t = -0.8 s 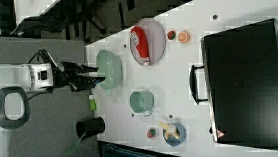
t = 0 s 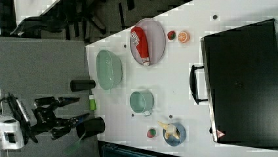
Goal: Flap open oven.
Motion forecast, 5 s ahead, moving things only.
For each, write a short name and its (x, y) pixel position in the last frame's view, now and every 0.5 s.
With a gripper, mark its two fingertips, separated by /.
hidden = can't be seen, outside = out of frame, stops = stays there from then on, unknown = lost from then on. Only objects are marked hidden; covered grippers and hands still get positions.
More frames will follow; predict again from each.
oven door with black handle: (203, 86) (203, 86) (203, 86) (203, 86) (203, 86) (203, 86) (203, 86) (203, 86) (201, 85) (198, 83) (196, 82)
black robot gripper: (79, 99)/(89, 114) (97, 100)/(103, 108) (117, 99)/(120, 103) (146, 95)/(151, 97) (170, 91)/(175, 93) (186, 90)/(192, 91) (201, 89)/(208, 90) (201, 87)/(207, 88) (195, 85)/(200, 87) (188, 84)/(192, 86) (182, 83)/(185, 84)

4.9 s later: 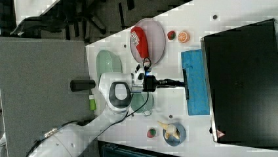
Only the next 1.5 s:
black robot gripper: (183, 84)/(186, 85) (177, 81)/(180, 82) (170, 79)/(173, 80) (164, 76)/(168, 78)

